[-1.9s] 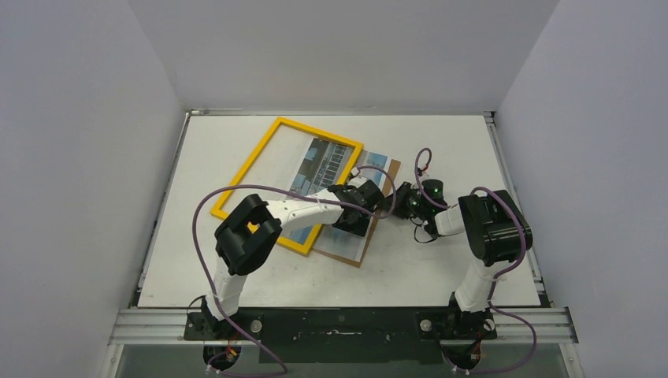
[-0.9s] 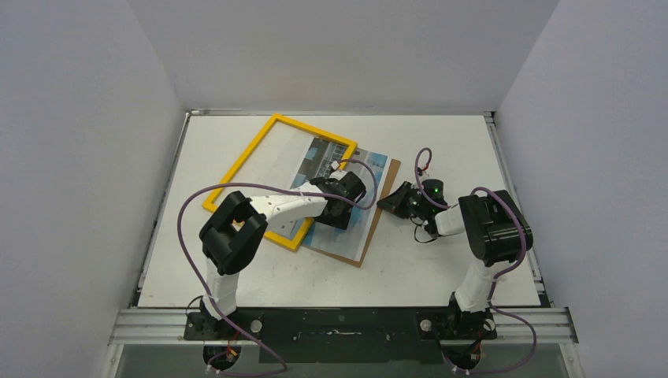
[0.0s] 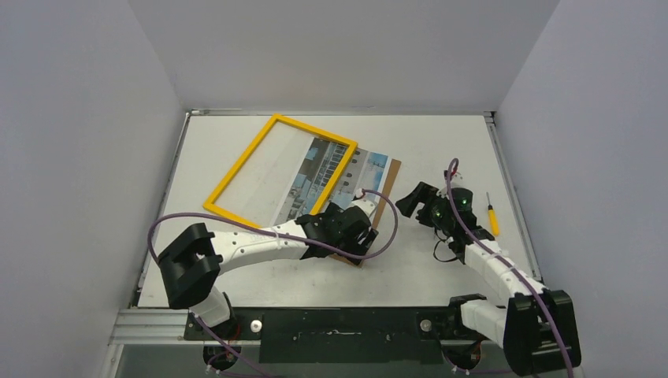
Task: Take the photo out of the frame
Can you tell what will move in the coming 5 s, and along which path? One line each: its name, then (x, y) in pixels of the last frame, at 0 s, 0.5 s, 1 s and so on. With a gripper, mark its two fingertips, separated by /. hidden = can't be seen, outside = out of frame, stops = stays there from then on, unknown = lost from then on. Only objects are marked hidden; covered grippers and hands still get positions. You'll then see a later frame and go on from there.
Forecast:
robot's left gripper: (332, 232)/(359, 251) (341, 226)/(365, 248) (345, 232)/(366, 255) (348, 238)/(366, 258) (340, 235)/(360, 253) (346, 238)/(365, 258) (348, 236)/(364, 253) (353, 240)/(362, 249) (342, 233)/(362, 253) stops
robot's right gripper: (397, 203)/(418, 210) (409, 223)/(434, 233) (410, 221)/(435, 233) (410, 220)/(434, 232) (410, 220)/(435, 232) (410, 220)/(434, 232) (410, 220)/(435, 232) (401, 222)/(426, 233) (386, 227)/(410, 235) stops

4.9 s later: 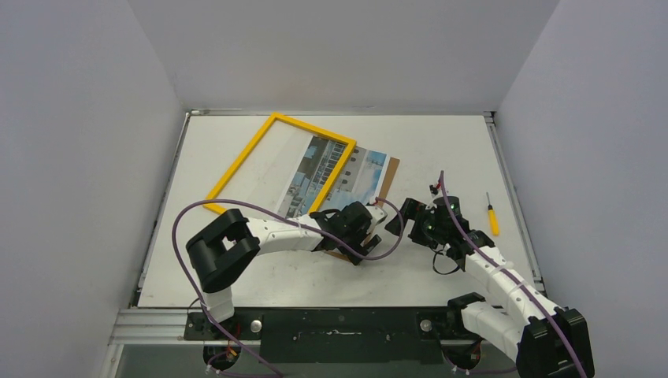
robot's left gripper: (343, 237)/(361, 256) (346, 241)/(357, 252) (341, 240)/(348, 248) (325, 233)/(340, 246) (307, 222)/(322, 227) (312, 226)/(323, 230) (301, 220)/(316, 223) (280, 209)/(300, 209) (284, 212)/(301, 212) (286, 211)/(302, 210) (291, 210)/(306, 209)
robot's right gripper: (386, 227)/(410, 236) (382, 228)/(407, 237) (371, 231)/(391, 242) (374, 228)/(387, 239) (352, 237)/(363, 244) (348, 237)/(359, 243) (345, 231)/(359, 237) (343, 230)/(359, 237) (336, 230)/(352, 237) (339, 233)/(355, 241) (327, 231)/(342, 239)

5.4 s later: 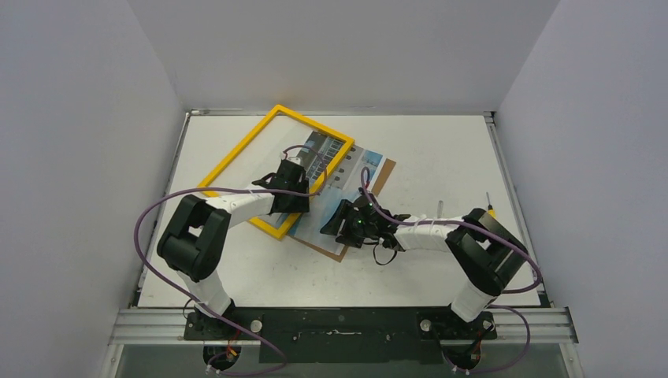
robot's left gripper: (291, 209)/(306, 209) (291, 209)/(306, 209) (282, 222)/(307, 221) (312, 226)/(338, 240) (328, 234)/(344, 245) (329, 231)/(331, 232) (308, 237)/(329, 243) (317, 261)/(331, 247) (322, 253)/(330, 235) (320, 249)/(328, 231) (324, 247)/(331, 230)
robot's right gripper: (323, 231)/(337, 238) (346, 230)/(362, 237) (349, 231)/(369, 242) (397, 199)/(417, 209) (392, 205)/(411, 213) (374, 214)/(393, 220) (369, 220)/(387, 225) (375, 211)/(393, 216) stops

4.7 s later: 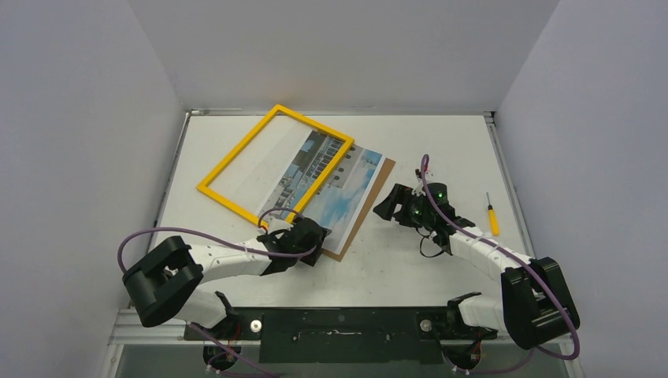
robot's left gripper: (321, 248)/(329, 231) (327, 245)/(334, 228) (328, 239)/(332, 223) (316, 230)/(325, 216) (329, 216)/(358, 222) (331, 223)/(351, 235) (338, 225)/(341, 226) (310, 218)/(311, 219) (314, 197)/(325, 199) (315, 205)/(326, 206) (310, 202)/(321, 202)
robot's right gripper: (374, 209)/(393, 214) (374, 210)/(392, 214) (364, 218)/(378, 224) (364, 218)/(377, 224) (387, 196)/(402, 206) (392, 199)/(407, 208) (392, 204)/(407, 213) (389, 205)/(405, 215) (387, 158)/(404, 169) (383, 141)/(395, 147) (372, 146)/(380, 150)

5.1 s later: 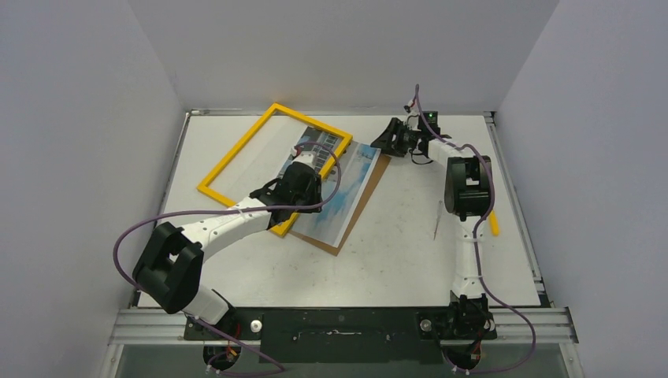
photo of building and blue sky: (322, 184) (321, 184) (319, 184) (318, 184) (329, 187) (358, 190) (368, 194) (376, 198) stops
robot's left gripper: (310, 201)/(321, 202) (307, 203)/(318, 203) (303, 202)/(314, 203) (299, 205)/(310, 205) (308, 202)/(328, 206) (327, 203)/(354, 215) (325, 203)/(351, 213) (313, 204)/(339, 211) (327, 214)/(348, 222) (334, 219)/(353, 226) (335, 219)/(352, 226)
robot's right gripper: (371, 146)/(379, 151) (369, 146)/(375, 150) (361, 154)/(366, 158) (363, 160)/(365, 160) (372, 155)/(374, 156) (402, 162)/(403, 163) (438, 180)/(441, 180) (408, 198)/(437, 209) (430, 168)/(455, 184) (431, 178)/(451, 193) (413, 177)/(429, 190)

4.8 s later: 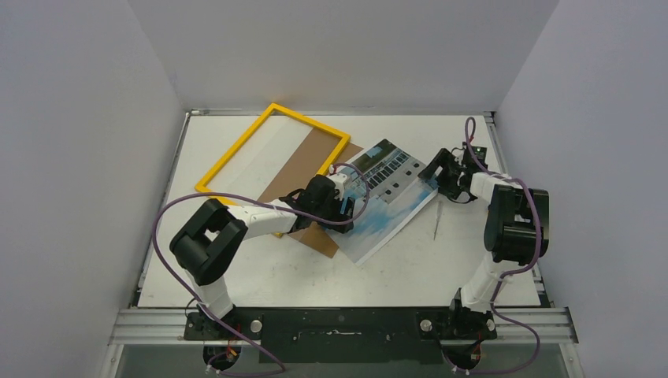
photo of building and blue sky: (376, 198) (373, 194) (373, 192) (375, 191) (391, 192) (408, 197) (420, 205) stops
robot's left gripper: (335, 219)/(352, 226) (335, 219)/(352, 226) (334, 219)/(351, 226) (333, 218)/(350, 225) (322, 215)/(341, 222) (321, 210)/(342, 216) (320, 209)/(341, 216) (304, 202)/(326, 206) (253, 147)/(279, 139) (220, 147)/(244, 135) (221, 143)/(245, 137)
robot's right gripper: (419, 176)/(436, 189) (389, 179)/(405, 191) (381, 181)/(397, 195) (367, 200)/(377, 207) (396, 200)/(398, 201) (435, 209)/(438, 209) (440, 197)/(464, 197) (397, 183)/(430, 188) (363, 176)/(387, 187) (342, 185)/(364, 197) (347, 181)/(369, 195)

